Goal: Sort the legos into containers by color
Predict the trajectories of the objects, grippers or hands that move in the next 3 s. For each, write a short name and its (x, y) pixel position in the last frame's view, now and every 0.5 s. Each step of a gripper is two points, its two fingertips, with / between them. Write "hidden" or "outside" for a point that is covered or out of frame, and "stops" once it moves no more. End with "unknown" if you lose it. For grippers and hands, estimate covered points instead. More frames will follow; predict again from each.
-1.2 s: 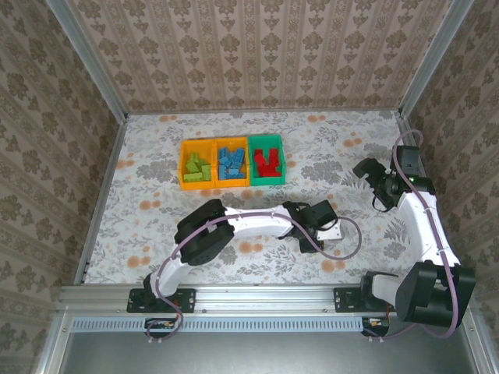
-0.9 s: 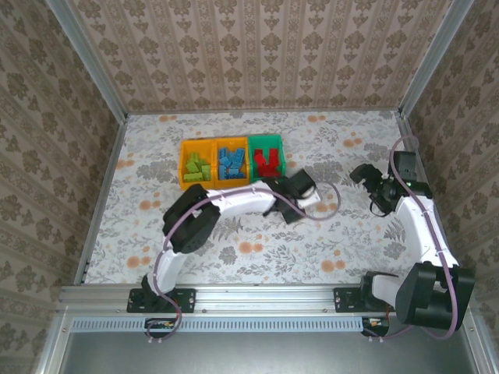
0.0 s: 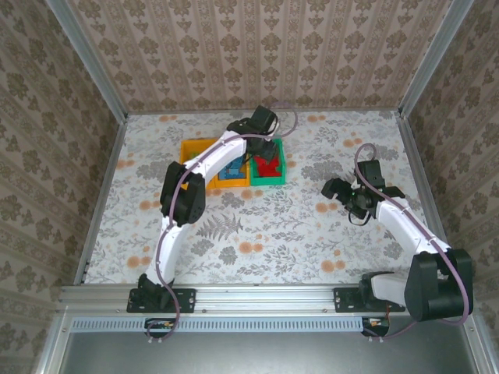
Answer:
robot's left gripper: (260, 149)/(270, 153) (240, 145)/(266, 153) (150, 158)/(179, 152) (131, 168)/(159, 160) (139, 170)/(168, 167) (153, 180)/(180, 181) (148, 179)/(175, 178)
robot's right gripper: (326, 192)/(347, 206) (328, 189)/(352, 199) (336, 171)/(363, 174) (339, 171)/(367, 173) (336, 172)/(363, 173) stops

